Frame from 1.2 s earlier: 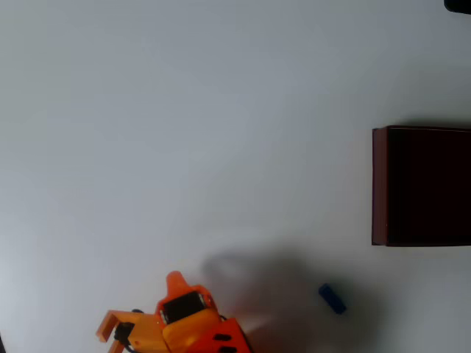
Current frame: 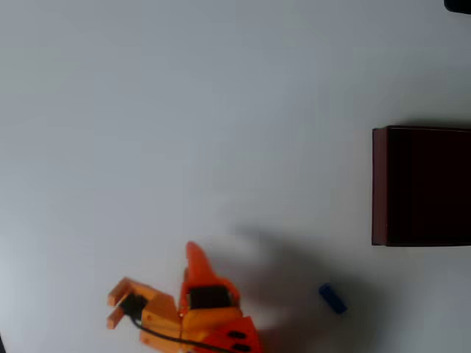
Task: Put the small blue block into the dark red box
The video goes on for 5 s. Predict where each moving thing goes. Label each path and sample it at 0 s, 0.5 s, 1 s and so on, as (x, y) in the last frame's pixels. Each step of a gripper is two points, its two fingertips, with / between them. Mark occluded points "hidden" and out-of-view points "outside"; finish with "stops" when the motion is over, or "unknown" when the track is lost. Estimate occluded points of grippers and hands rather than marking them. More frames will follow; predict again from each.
orange robot gripper: (191, 243)/(187, 269) (269, 243)/(248, 274) (324, 265)/(297, 293) (342, 277)/(317, 300) (342, 284)/(322, 302) (341, 290)/(326, 303) (361, 275)/(348, 286) (401, 226)/(383, 242) (415, 178)/(390, 205) (352, 193)/(336, 221) (256, 236)/(250, 255)

